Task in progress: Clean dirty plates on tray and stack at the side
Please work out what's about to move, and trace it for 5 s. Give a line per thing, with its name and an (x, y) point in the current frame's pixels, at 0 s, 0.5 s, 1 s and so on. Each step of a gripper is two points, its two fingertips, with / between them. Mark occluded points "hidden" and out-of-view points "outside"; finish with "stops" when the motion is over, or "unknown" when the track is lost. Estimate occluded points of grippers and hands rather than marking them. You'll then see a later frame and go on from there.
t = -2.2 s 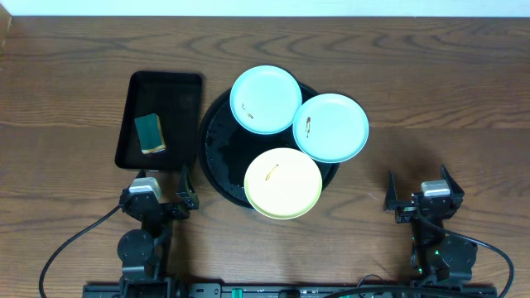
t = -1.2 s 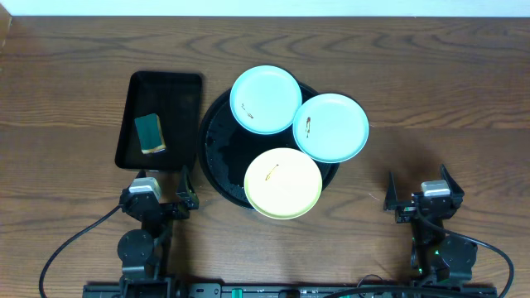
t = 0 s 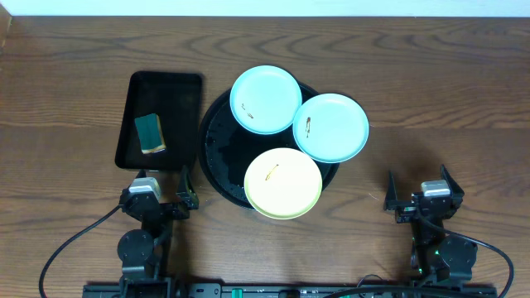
robot's left gripper: (147, 171)/(188, 171) (147, 171)/(188, 171) (147, 171)/(188, 171) (145, 171)/(186, 170) (131, 150)/(177, 147) (153, 88)/(199, 92) (146, 113)/(183, 110) (141, 108)/(175, 103) (130, 131)/(160, 125) (138, 132)/(166, 127) (137, 127)/(165, 122)

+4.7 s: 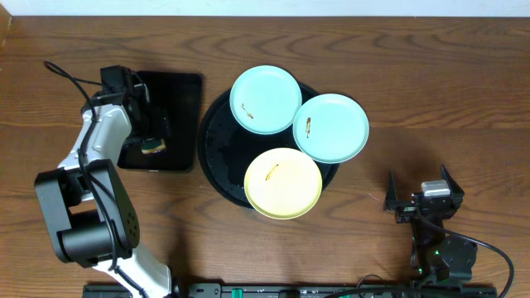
green and yellow sponge: (150, 133) (150, 133) (158, 132) (159, 131) (161, 131) (162, 131) (162, 131) (162, 131) (162, 130) (156, 117) (157, 108)
robot's left gripper: (138, 130)/(166, 125) (138, 127)/(165, 123) (152, 128)/(170, 125) (149, 118)/(175, 114) (152, 118)/(173, 115) (150, 119)/(176, 115) (152, 128)/(176, 124) (153, 128)/(175, 124) (155, 126)/(169, 124) (154, 111)/(156, 111) (156, 101)/(158, 101)

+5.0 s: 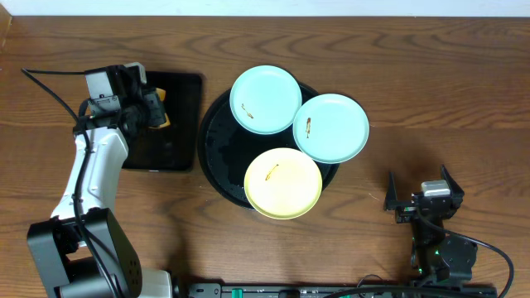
green and yellow sponge: (157, 108) (161, 106) (163, 107) (163, 111) (164, 114) (165, 115) (165, 115) (165, 115) (165, 115) (162, 111) (159, 95)
yellow plate: (283, 184) (283, 184) (283, 184) (283, 184) (283, 184) (283, 184) (283, 184) (283, 184) (272, 184) (275, 149) (281, 145)
robot's left gripper: (156, 101)/(158, 101) (162, 100)/(164, 100) (163, 97)/(165, 97) (162, 104)/(164, 104) (164, 108)/(166, 108) (165, 108)/(167, 108) (165, 108)/(167, 108) (165, 108)/(167, 108) (165, 108)/(167, 108) (162, 104)/(164, 103) (151, 75)/(153, 75)
robot's right gripper: (392, 172)/(440, 167) (392, 169)/(440, 165) (401, 142)/(450, 140) (377, 117)/(408, 119) (335, 175)/(358, 178) (316, 199)/(332, 203) (309, 198)/(319, 202) (306, 204)/(314, 207) (310, 185)/(310, 185) (314, 144)/(314, 144) (320, 135)/(320, 135)

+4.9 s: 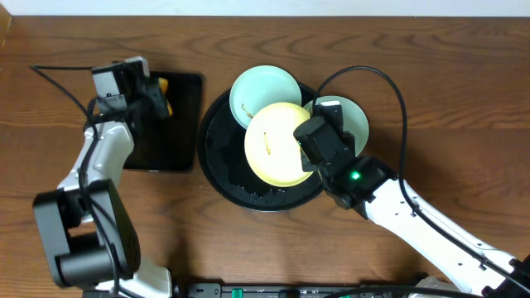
green and yellow sponge: (159, 97) (157, 85) (176, 100) (195, 115) (230, 140) (258, 162) (260, 169) (258, 173) (256, 172) (255, 169) (257, 164)
yellow plate: (283, 144) (274, 148) (276, 156) (278, 165) (276, 166) (274, 167) (271, 172) stops
robot's left gripper: (157, 89)/(159, 89) (158, 76)/(160, 76) (195, 99)/(197, 99) (196, 108)/(198, 109) (230, 134)/(231, 135) (264, 161)/(266, 162) (264, 167)/(265, 168) (261, 173)/(262, 174) (257, 172)/(259, 173) (258, 169)/(259, 169) (260, 162)/(261, 163)
robot's right gripper: (321, 136)/(321, 136) (314, 137)/(314, 137) (314, 157)/(314, 157) (315, 159)/(315, 159) (316, 159)/(316, 159) (309, 164)/(309, 164) (306, 169)/(306, 169) stops

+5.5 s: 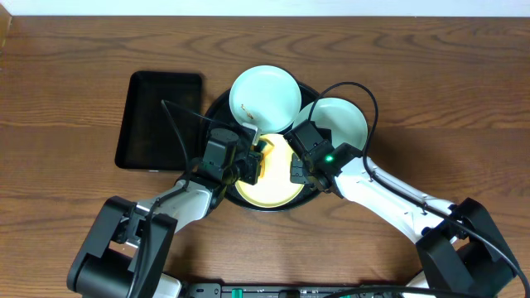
green and yellow sponge: (260, 158) (262, 155) (265, 143) (228, 130) (180, 116) (172, 137) stops
yellow plate: (270, 171) (270, 171) (269, 171) (269, 154) (269, 133) (266, 125) (267, 118) (253, 126) (332, 99) (404, 100) (421, 113)
robot's left gripper: (263, 155)/(265, 156) (265, 150)/(266, 151) (269, 138)/(271, 139) (266, 109)/(268, 110) (179, 111)/(181, 110) (170, 132)/(172, 131) (174, 133)/(176, 132) stops
robot's right gripper: (305, 170)/(305, 170) (306, 170)/(306, 170) (306, 170)/(306, 170) (307, 169)/(307, 169) (304, 118)/(304, 118) (289, 111)/(289, 111) (286, 113)/(286, 113) (275, 116)/(275, 116) (350, 87)/(350, 87) (469, 110)/(469, 110) (444, 118)/(474, 134)

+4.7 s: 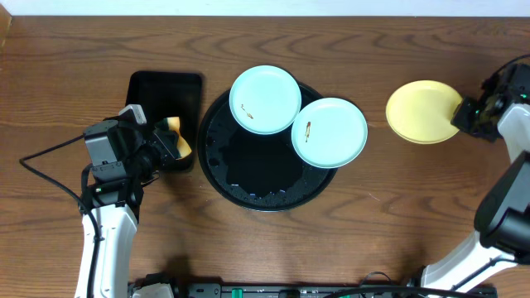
green and yellow sponge: (176, 138) (176, 138) (175, 138) (175, 138) (175, 138) (175, 138) (175, 136) (179, 132) (201, 137) (236, 147) (263, 156)
light blue plate: (330, 132) (330, 132) (330, 132) (330, 132) (330, 132) (330, 128) (316, 128) (305, 127) (300, 137) (301, 155) (302, 169)
robot's left gripper: (174, 133)/(176, 132) (174, 133)/(176, 132) (173, 133)/(175, 132) (173, 133)/(175, 132) (173, 133)/(175, 132) (173, 133)/(175, 132) (172, 128)/(174, 128) (181, 124)/(183, 124) (187, 126)/(189, 127) (230, 133)/(232, 133) (273, 156)/(275, 157)
robot's right gripper: (461, 122)/(462, 122) (440, 105)/(464, 117) (364, 118)/(387, 118) (361, 131)/(375, 131) (358, 130)/(368, 130) (363, 126)/(363, 126) (351, 123)/(351, 123) (328, 123)/(328, 123) (339, 135)/(339, 135) (342, 155)/(342, 155) (339, 161)/(339, 161)

